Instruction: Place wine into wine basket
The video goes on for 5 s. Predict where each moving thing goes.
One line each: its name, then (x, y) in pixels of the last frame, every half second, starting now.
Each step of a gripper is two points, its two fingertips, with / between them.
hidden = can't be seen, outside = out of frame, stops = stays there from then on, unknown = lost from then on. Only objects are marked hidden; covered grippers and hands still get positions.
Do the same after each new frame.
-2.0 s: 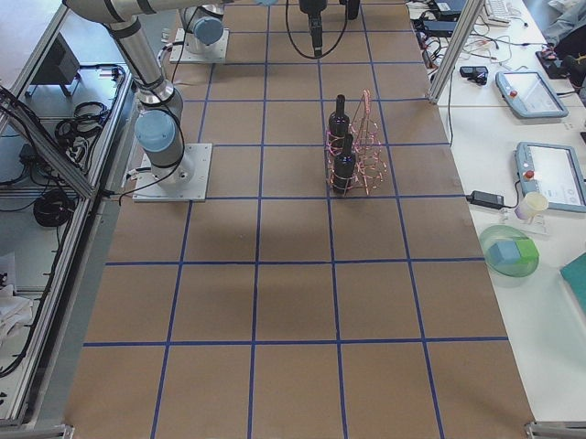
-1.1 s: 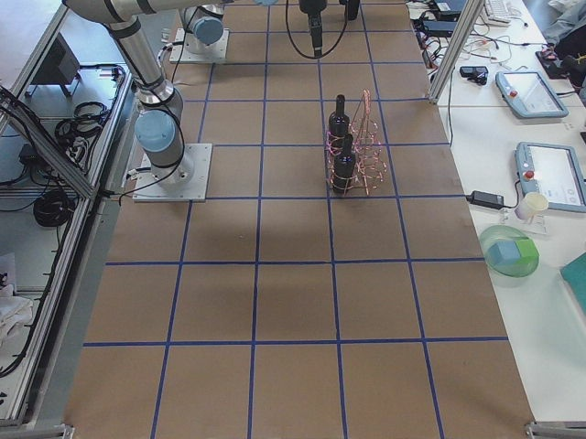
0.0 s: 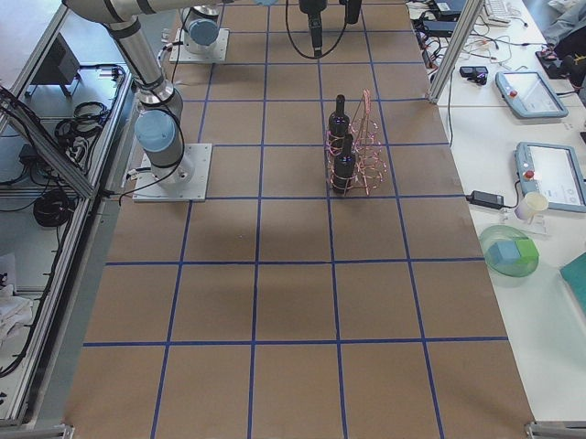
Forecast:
dark wine bottle: (353, 5) (348, 19) (343, 32) (337, 42) (331, 49) (324, 56) (321, 60) (320, 61) stops
robot's left gripper: outside outside (340, 10)/(342, 14) (334, 27)/(336, 31) (328, 31)/(329, 35) (323, 33)/(324, 37) (320, 36)/(320, 40) (319, 37)/(320, 42) (318, 38)/(319, 43) (315, 31)/(316, 42) outside/(314, 9)

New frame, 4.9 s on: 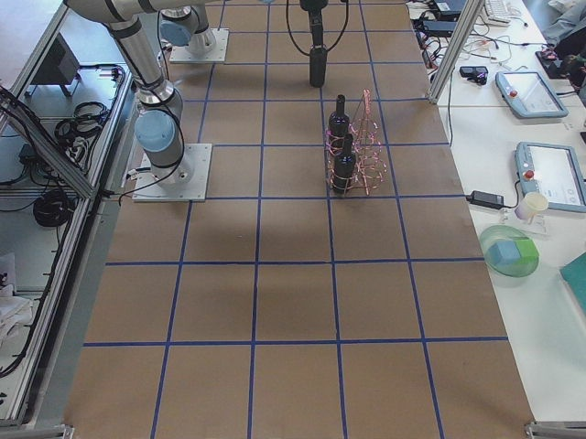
dark wine bottle: (318, 63) (318, 63) (318, 63) (318, 63) (318, 63) (318, 63) (318, 63) (319, 61) (321, 59) (316, 67) (316, 83)
robot's left gripper: (312, 4)/(313, 17) outside outside outside outside outside stops
robot's right gripper: (317, 38)/(319, 55) (329, 33)/(331, 50) (336, 27)/(337, 43) (321, 22)/(321, 37) (316, 24)/(317, 38) (318, 34)/(320, 46) (319, 37)/(320, 46) (320, 39)/(320, 44) (322, 33)/(323, 38) (322, 33)/(323, 38) (321, 54)/(322, 60)

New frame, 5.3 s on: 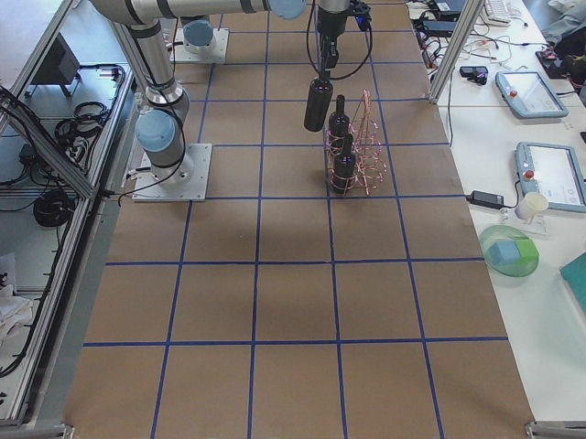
dark wine bottle: (319, 101) (333, 110) (345, 119) (351, 125) (350, 131) (349, 137) (345, 141) (342, 145) stops
robot's right gripper: (325, 74)/(327, 81) (338, 83)/(340, 90) (351, 87)/(353, 94) (357, 94)/(360, 101) (357, 101)/(359, 107) (355, 111)/(358, 117) (352, 119)/(355, 125) (350, 110)/(356, 124) (336, 79)/(344, 97) (324, 62)/(331, 80) (322, 46)/(328, 62)

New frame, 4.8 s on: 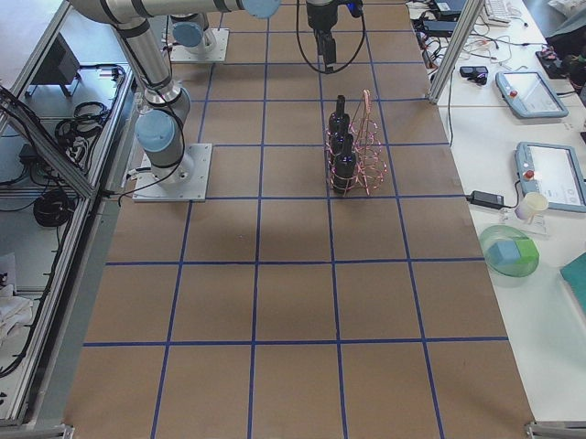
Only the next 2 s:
robot's right gripper: (322, 54)/(329, 71) (322, 44)/(327, 60) (311, 43)/(312, 60) stops

